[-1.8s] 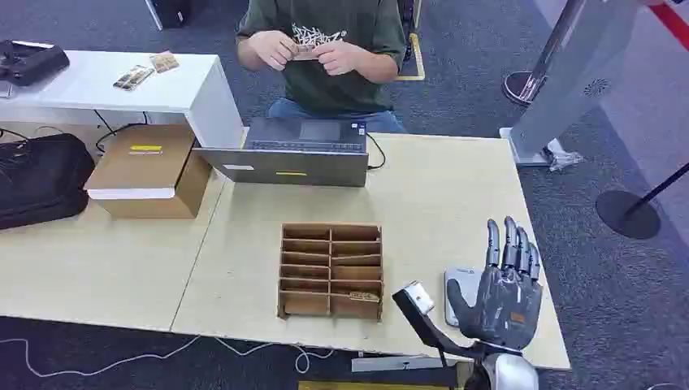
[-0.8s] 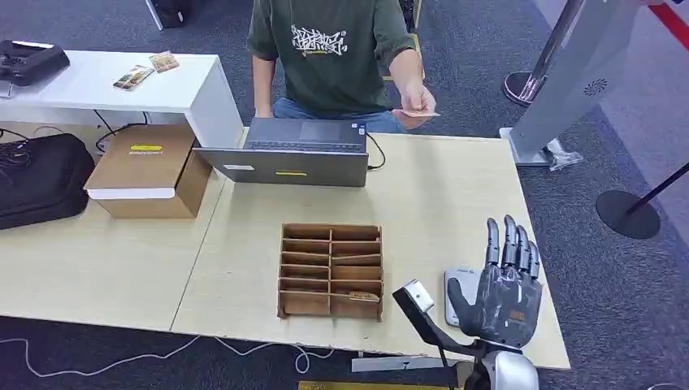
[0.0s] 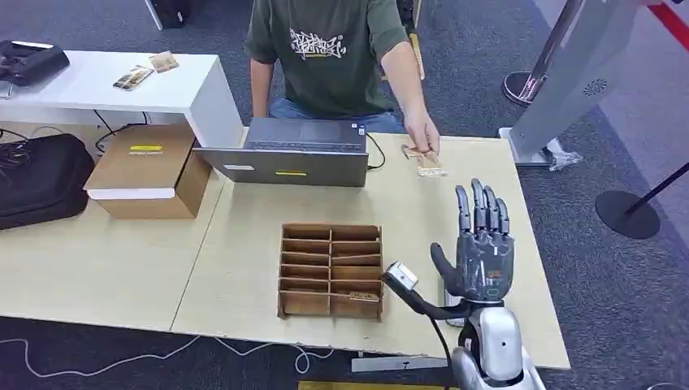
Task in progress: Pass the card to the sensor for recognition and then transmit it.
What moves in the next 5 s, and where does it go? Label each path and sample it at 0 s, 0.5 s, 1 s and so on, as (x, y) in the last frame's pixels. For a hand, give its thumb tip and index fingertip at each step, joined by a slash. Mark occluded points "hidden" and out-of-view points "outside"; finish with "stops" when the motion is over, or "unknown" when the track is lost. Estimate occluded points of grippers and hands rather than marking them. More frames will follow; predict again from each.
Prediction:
printed beige card: (427, 163) (418, 181) (405, 193) (407, 186) (409, 181) (413, 179) (419, 178) (433, 183) (441, 188) (455, 196) (470, 210)
robot hand: (435, 245)/(460, 187) (417, 215)/(436, 158) (405, 208)/(420, 143) (408, 199)/(421, 157) (412, 190)/(421, 169) (415, 182)/(419, 172) (424, 183)/(429, 172) (438, 188)/(446, 176) (445, 193)/(456, 180) (458, 200)/(472, 189) (474, 214)/(488, 204)
human hand on the right: (424, 150)/(435, 154) (417, 167)/(427, 171) (405, 178)/(416, 182) (407, 174)/(416, 178) (409, 171)/(416, 177) (413, 172)/(411, 183) (408, 166)/(408, 175) (393, 157)/(399, 165) stops

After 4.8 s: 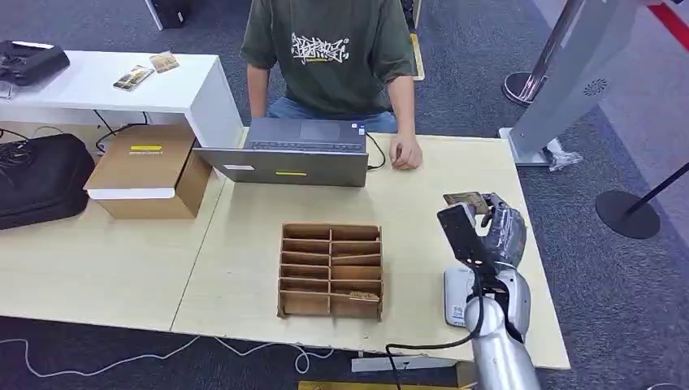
printed beige card: (466, 203) (476, 221) (487, 239) (493, 257) (495, 274) (494, 277) (492, 282) (493, 291) (492, 297) (485, 302) (482, 301)
robot hand: (469, 207)/(483, 196) (482, 225)/(495, 215) (494, 243)/(506, 235) (500, 261)/(513, 252) (503, 278)/(514, 269) (502, 280)/(512, 271) (500, 285)/(510, 277) (501, 294)/(512, 287) (501, 299)/(513, 292) (496, 301)/(508, 294) (494, 301)/(506, 293)

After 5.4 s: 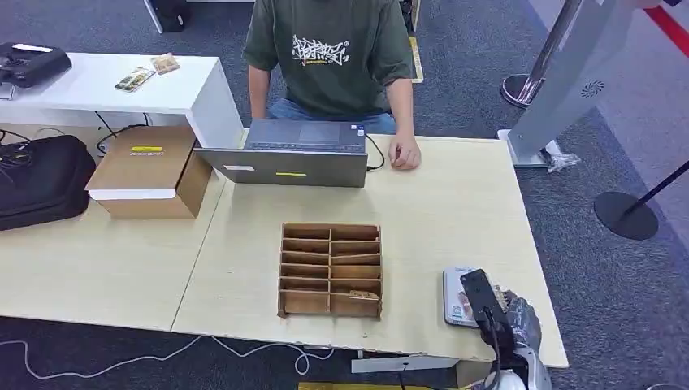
printed beige card: (482, 301) (490, 292) (502, 279) (519, 266) (522, 263) (506, 254) (496, 238) (487, 223) (466, 193) (445, 175) (408, 155)
robot hand: (494, 301)/(506, 293) (501, 294)/(514, 287) (512, 284)/(524, 276) (519, 273)/(535, 264) (523, 268)/(537, 260) (509, 259)/(521, 251) (500, 243)/(511, 234) (491, 227)/(501, 220) (470, 198)/(479, 190) (448, 180)/(455, 170) (411, 161)/(418, 150)
human hand on the right: (392, 159)/(396, 166) (392, 159)/(396, 166) (392, 159)/(396, 166) (392, 159)/(396, 166) (392, 159)/(396, 166) (392, 159)/(396, 166) (392, 159)/(397, 165) (394, 156)/(398, 163) (396, 158)/(399, 165) (392, 135)/(395, 142) (379, 128)/(379, 136)

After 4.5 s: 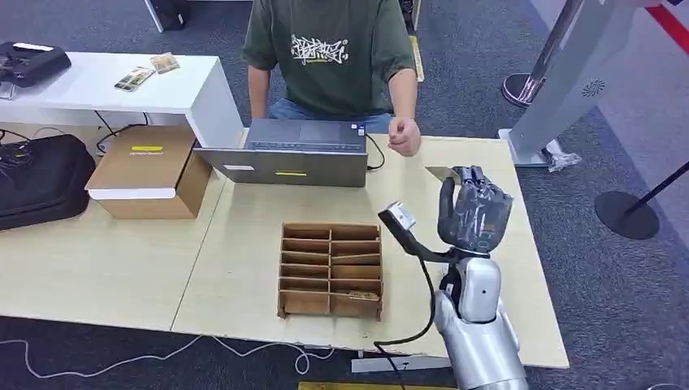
printed beige card: (445, 175) (408, 155) (372, 135) (348, 122) (345, 121) (301, 101) (222, 73) (194, 73) stops
robot hand: (448, 180)/(455, 170) (411, 161)/(418, 150) (375, 142)/(380, 129) (351, 131)/(356, 116) (347, 131)/(351, 115) (341, 140)/(348, 103) (337, 154)/(346, 85) (340, 154)/(351, 86) (357, 160)/(374, 94) (389, 175)/(415, 113) (419, 202)/(453, 144)
human hand on the right: (392, 135)/(395, 142) (379, 128)/(379, 136) (366, 121)/(364, 130) (357, 116)/(352, 126) (352, 115)/(348, 125) (313, 97)/(309, 107) (237, 70)/(236, 79) (211, 64)/(211, 77) (251, 74)/(249, 91) (333, 119)/(336, 131) (368, 138)/(372, 149)

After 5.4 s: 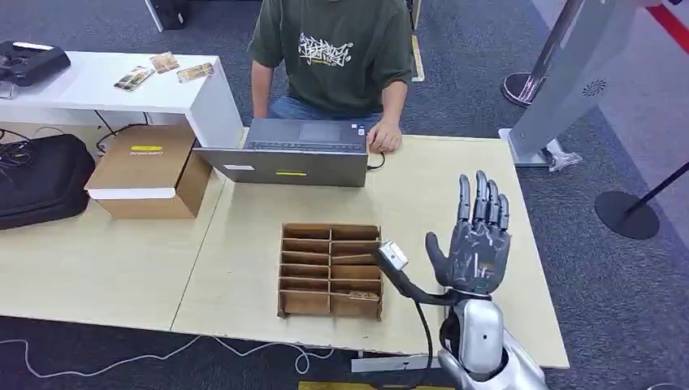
robot hand: (430, 234)/(463, 177) (422, 257)/(446, 196) (427, 273)/(440, 209) (424, 292)/(430, 226) (412, 313)/(417, 245) (401, 324)/(407, 256) (393, 321)/(401, 254) (385, 318)/(395, 251) (379, 301)/(396, 236) (377, 301)/(394, 238) (371, 312)/(382, 250)

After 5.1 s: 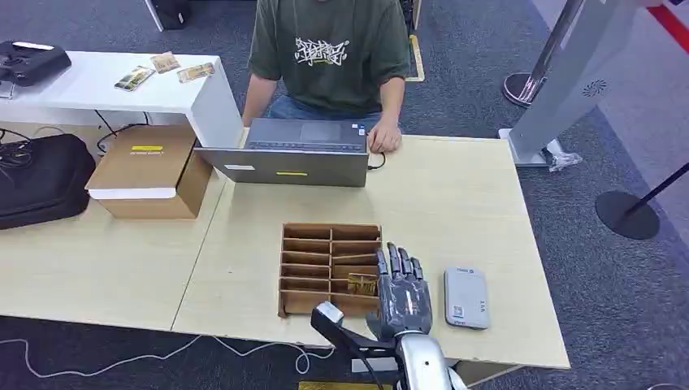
printed yellow card: (362, 288) (362, 288) hidden hidden hidden hidden hidden hidden hidden (368, 288) (405, 277)
robot hand: (369, 315)/(379, 252) (365, 322)/(370, 259) (352, 329)/(351, 267) (351, 325)/(348, 266) (350, 320)/(346, 268) (356, 302)/(352, 281) (356, 298)/(353, 280) (355, 293)/(353, 275) (361, 274)/(360, 258) (380, 264)/(377, 254) (430, 256)/(428, 247)

